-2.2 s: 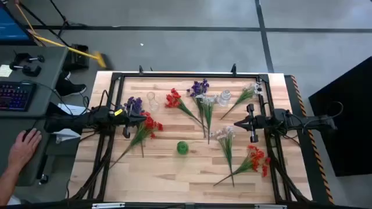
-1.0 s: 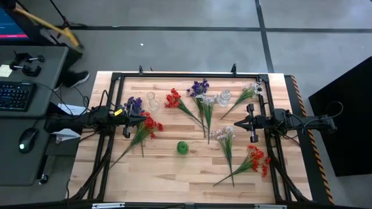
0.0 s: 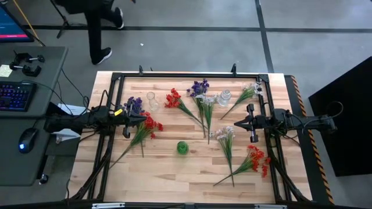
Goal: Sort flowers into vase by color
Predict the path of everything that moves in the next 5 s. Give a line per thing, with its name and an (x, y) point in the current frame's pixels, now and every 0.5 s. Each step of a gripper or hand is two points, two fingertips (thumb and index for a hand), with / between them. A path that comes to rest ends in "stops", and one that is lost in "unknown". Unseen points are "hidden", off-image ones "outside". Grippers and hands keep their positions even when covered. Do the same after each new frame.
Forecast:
orange-red flower bunch: (250, 163) (250, 163) (250, 163) (250, 163) (250, 163) (250, 163) (250, 163) (250, 163) (234, 156) (216, 146) (198, 130)
white flower bunch: (226, 148) (226, 148) (226, 148) (226, 148) (226, 148) (226, 148) (226, 148) (226, 148) (221, 147) (217, 145) (214, 144)
black dustpan: hidden (109, 5) (109, 5) (105, 2) stops
robot's right gripper: (234, 124)/(234, 124) (252, 110)/(252, 110) (233, 138)/(233, 138) (235, 173)/(240, 172) (233, 177)/(240, 178) (236, 181)/(244, 181) (228, 179)/(235, 180) (221, 179)/(228, 180) (223, 177)/(227, 178) (224, 180)/(225, 180) (205, 159)/(205, 159)

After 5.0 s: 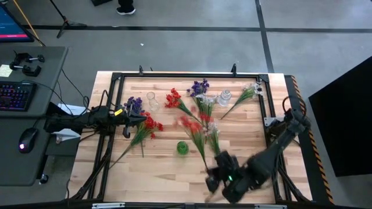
orange-red flower bunch: (199, 136) (234, 87) (259, 75) (248, 66) (234, 60) (238, 63) (241, 63) (238, 64) (236, 66) stops
yellow broom: hidden hidden hidden hidden hidden hidden (185, 14) (147, 22) (164, 28) (220, 33) (236, 39)
black dustpan: (102, 2) (102, 2) (102, 2) (103, 1) (103, 1) hidden hidden (211, 1) (227, 3) (251, 13) (258, 29)
robot's right gripper: (206, 164)/(206, 164) (225, 108)/(225, 108) (244, 88)/(244, 88) (228, 87)/(228, 87) (228, 80)/(228, 80) (230, 86)/(230, 86) (230, 84)/(230, 84) (230, 86)/(230, 86) (228, 85)/(228, 85) stops

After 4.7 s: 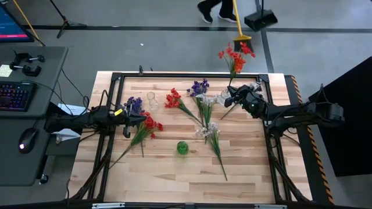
orange-red flower bunch: (234, 67) (233, 68) (233, 69) (230, 77) stops
yellow broom: (241, 34) (234, 41) (234, 44) (232, 38) (235, 38) (236, 36) (242, 37) (252, 34) (252, 34) (241, 36) (226, 29)
black dustpan: (260, 19) (257, 33) (254, 38) (254, 39) (254, 39) (254, 39) (253, 39) (252, 40) (252, 40) (255, 37) (268, 22)
human hand on the right: outside outside (234, 33)/(237, 37) (229, 6)/(233, 12) (232, 12)/(235, 17) outside outside outside outside outside outside
robot's right gripper: (228, 87)/(228, 87) (228, 89)/(228, 89) (227, 89)/(228, 89) (225, 91)/(228, 89) (228, 91)/(232, 89) (230, 96)/(232, 94) (227, 105)/(229, 102) (218, 112)/(219, 109) (197, 116)/(200, 113) (192, 117)/(195, 114) (194, 120)/(196, 117)

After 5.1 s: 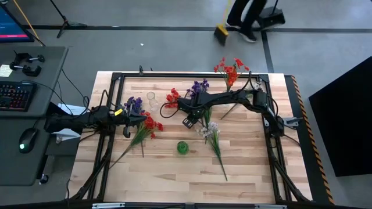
red flower bunch: (180, 105) (180, 105) (177, 98) (183, 71) (234, 66) (247, 63) (251, 61) (253, 60) (248, 61) (244, 62) (240, 64)
yellow broom: (223, 28) (245, 26) (284, 32) (322, 36) (329, 43) (332, 44) (334, 43) (338, 42) (348, 40) (359, 38) (341, 55)
black dustpan: (271, 18) (291, 6) (314, 4) (342, 12) (356, 25) (358, 34) (357, 42) (356, 48) stops
robot's right gripper: (193, 120)/(196, 117) (193, 118)/(196, 114) (189, 114)/(189, 114) (193, 79)/(193, 79) (232, 84)/(232, 84) (245, 83)/(245, 83) (247, 78)/(247, 78) (240, 74)/(240, 74) (238, 74)/(238, 74) (237, 76)/(237, 76) (233, 79)/(233, 79)

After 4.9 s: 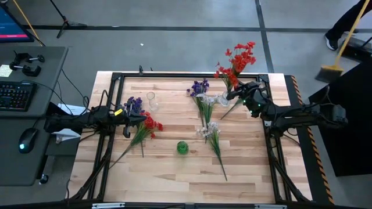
red flower bunch: (240, 63) (240, 64) (234, 75) stops
yellow broom: (339, 56) (348, 51) hidden hidden hidden hidden hidden hidden hidden hidden hidden
black dustpan: (356, 48) (356, 48) (360, 45) (364, 42) (364, 41) (365, 39) hidden hidden hidden hidden hidden
robot's left gripper: (146, 118)/(146, 118) (146, 118)/(146, 118) (146, 118)/(146, 118) (146, 118)/(146, 118) (146, 118)/(146, 118) (146, 118)/(146, 118) (146, 118)/(146, 118) (146, 118)/(146, 118) (146, 117)/(146, 118) (143, 109)/(143, 109) (142, 154)/(144, 156)
robot's right gripper: (233, 79)/(233, 79) (232, 79)/(235, 78) (229, 82)/(234, 80) (235, 80)/(240, 78) (243, 76)/(248, 74) (251, 74)/(255, 72) (203, 104)/(206, 97) (177, 134)/(178, 129) (164, 138)/(167, 132) (209, 126)/(213, 121) (222, 131)/(225, 127)

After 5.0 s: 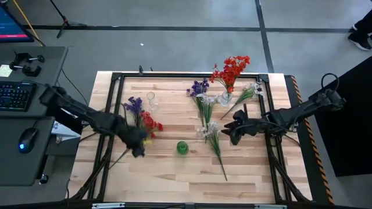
red flower bunch: (142, 133) (142, 133) (142, 133) (142, 134) (148, 120) (155, 102) (162, 91) (169, 82) (173, 75) stops
robot's left gripper: (142, 154)/(144, 156) (127, 153)/(130, 156) (126, 147)/(128, 150) (128, 149)/(130, 151) (130, 149)/(130, 149) (148, 132)/(148, 132) (176, 101)/(176, 101) (184, 102)/(184, 102) stops
robot's right gripper: (222, 131)/(225, 127) (220, 125)/(222, 122) (219, 122)/(222, 120) (219, 123)/(221, 120) (218, 125)/(219, 121) (219, 121)/(217, 118) (199, 118)/(200, 112) (186, 116)/(188, 107) (183, 112)/(185, 104) (183, 107)/(185, 102) (183, 106)/(184, 104)

